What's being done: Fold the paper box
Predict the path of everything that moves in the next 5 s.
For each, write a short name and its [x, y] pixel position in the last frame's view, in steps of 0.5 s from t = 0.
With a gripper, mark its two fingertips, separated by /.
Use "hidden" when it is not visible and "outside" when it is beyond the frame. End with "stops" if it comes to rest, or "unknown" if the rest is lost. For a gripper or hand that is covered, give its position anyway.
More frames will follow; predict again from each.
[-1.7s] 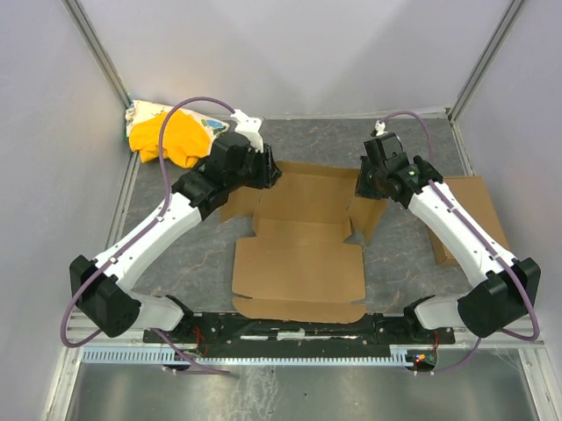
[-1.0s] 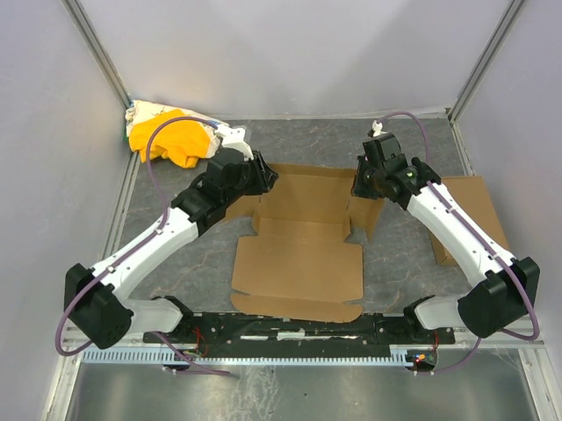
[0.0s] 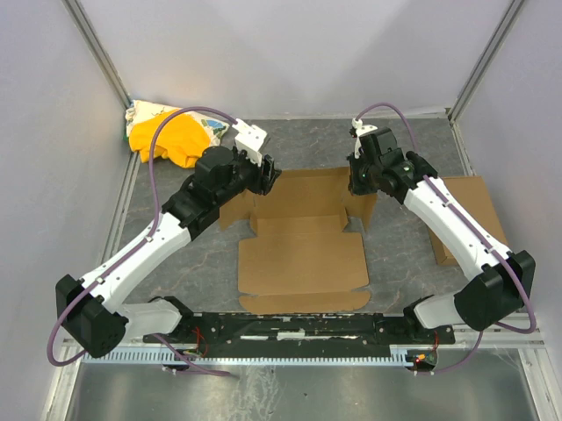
foldable brown cardboard box: [302, 240] [302, 240] [303, 243] [305, 246] [305, 248] [307, 247] [309, 246] [311, 246] stops
robot's left gripper: [264, 161]/[280, 170] [272, 162]/[286, 174] [274, 163]/[289, 176] [284, 166]/[297, 181] [286, 176]/[299, 193] [283, 185]/[286, 189] [281, 188]/[281, 189] [279, 190]/[279, 190] stops
robot's right gripper: [350, 187]/[350, 187] [347, 187]/[347, 187] [344, 187]/[344, 187] [345, 189]/[345, 189] [344, 193]/[345, 193] [344, 195]/[346, 195] [352, 201]/[372, 200] [378, 190]/[396, 193] [363, 179]/[374, 181] [346, 179]/[353, 178] [343, 188]/[349, 186]

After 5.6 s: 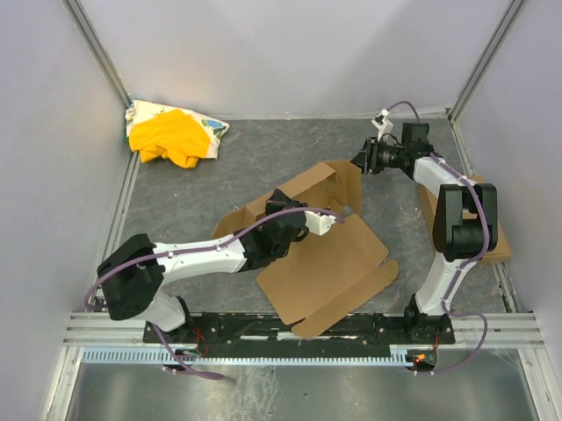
foldable brown cardboard box: [315, 248] [317, 250] [314, 250] [312, 250] [308, 248] [306, 245] [307, 245] [308, 245] [304, 243] [287, 240] [290, 229]
robot's left gripper: [278, 191]/[278, 191] [279, 190]/[279, 190] [279, 192]/[280, 192] [280, 193]/[280, 193] [279, 193]/[279, 193] [279, 194]/[279, 194] [278, 195]/[278, 195] [278, 196]/[278, 196] [276, 196]/[276, 197] [274, 195]/[275, 197] [258, 180]/[273, 203]
robot's right gripper: [343, 168]/[349, 168] [342, 183]/[347, 183] [341, 193]/[345, 192] [333, 203]/[338, 199] [325, 203]/[332, 198] [327, 196]/[327, 196] [325, 195]/[326, 195] [322, 198]/[329, 197] [318, 199]/[322, 198] [320, 202]/[320, 202] [328, 203]/[328, 203]

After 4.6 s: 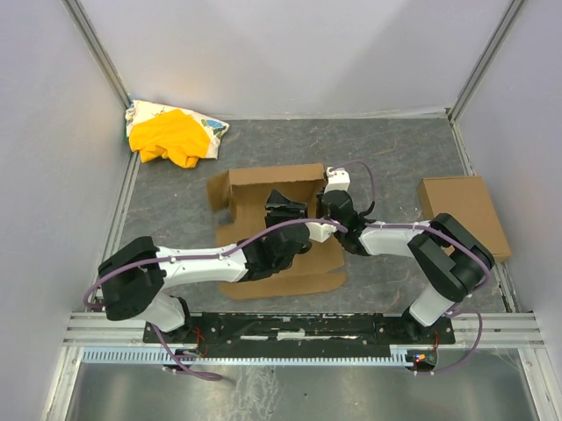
foldable brown cardboard box: [277, 232] [293, 228] [310, 224] [326, 220] [319, 228] [318, 236] [317, 240] [320, 245] [317, 245] [314, 242] [307, 238]
robot's left gripper: [274, 190]/[276, 204] [239, 175]/[268, 193] [186, 183]/[216, 179] [209, 191]/[233, 189] [207, 183]/[231, 184] [202, 186]/[227, 188] [222, 194]/[246, 203] [244, 199]/[263, 212] [256, 202]/[270, 212] [267, 200]/[278, 206] [258, 191]/[259, 191]
robot's right gripper: [320, 202]/[320, 202] [334, 203]/[334, 203] [359, 210]/[359, 210] [380, 207]/[380, 207] [368, 203]/[368, 203] [364, 207]/[364, 207] [361, 207]/[361, 207] [358, 212]/[358, 212] [356, 211]/[356, 211] [357, 209]/[357, 209] [352, 213]/[352, 213]

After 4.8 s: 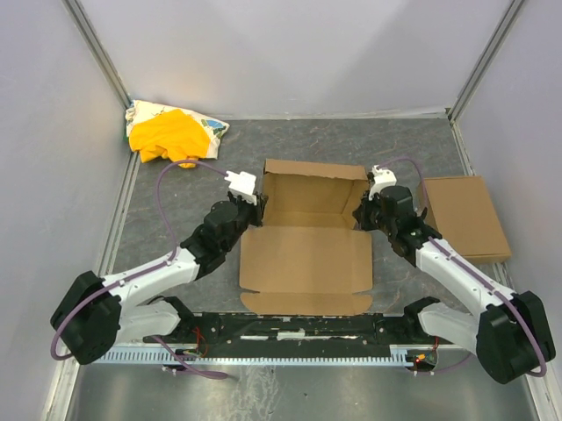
robot's left gripper: [263, 195]/[267, 196] [255, 192]/[256, 192] [253, 196]/[254, 197] [242, 196]/[256, 199] [242, 201]/[258, 204] [244, 205]/[262, 211] [222, 199]/[241, 203] [218, 203]/[237, 207] [211, 201]/[233, 204] [210, 207]/[233, 211] [211, 210]/[234, 215]
robot's right gripper: [354, 213]/[354, 213] [353, 213]/[353, 213] [353, 207]/[353, 207] [353, 210]/[353, 210] [351, 207]/[351, 207] [353, 204]/[353, 204] [351, 192]/[351, 192] [335, 196]/[337, 196] [326, 192]/[343, 186] [332, 184]/[344, 184] [325, 191]/[334, 191]

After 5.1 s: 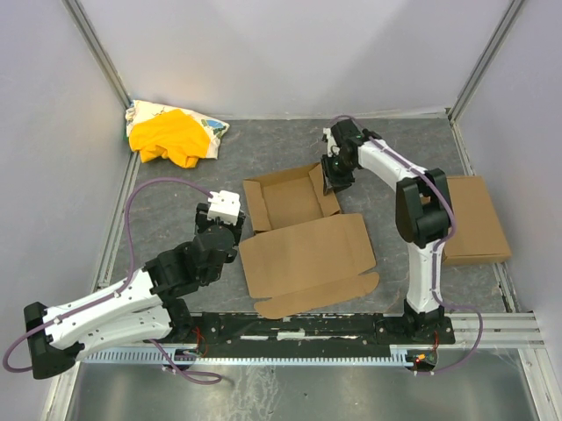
foldable brown cardboard box: [305, 242] [305, 244] [316, 247] [316, 247] [316, 247] [316, 247] [316, 247] [316, 247] [313, 244] [316, 239] [325, 234]
robot's right gripper: [324, 193]/[332, 192] [333, 198]/[336, 197] [335, 202]/[350, 195] [328, 187]/[342, 182] [303, 179]/[303, 179] [260, 204]/[278, 199] [248, 210]/[266, 202] [252, 217]/[265, 211] [250, 221]/[250, 221] [249, 227]/[258, 223] [271, 239]/[274, 237]

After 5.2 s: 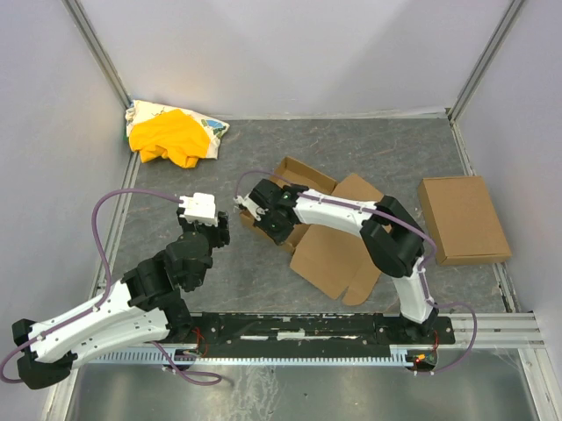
foldable brown cardboard box: [327, 231] [316, 213] [312, 213] [307, 212] [304, 212] [304, 212] [300, 212] [295, 207] [311, 196] [306, 205] [304, 209]
robot's left gripper: [202, 209]/[226, 212] [198, 209]/[221, 210] [196, 209]/[219, 210] [195, 208]/[218, 209] [193, 208]/[216, 209] [192, 208]/[215, 209] [193, 208]/[217, 209] [193, 209]/[217, 209] [196, 209]/[221, 210] [209, 210]/[240, 216] [226, 207]/[256, 213]
robot's right gripper: [278, 242]/[278, 241] [294, 258]/[294, 256] [298, 251]/[299, 223] [277, 215]/[303, 206] [275, 240]/[303, 250] [286, 247]/[305, 258] [282, 247]/[299, 258] [295, 252]/[299, 254] [344, 219]/[345, 219] [332, 225]/[357, 221] [345, 216]/[378, 216]

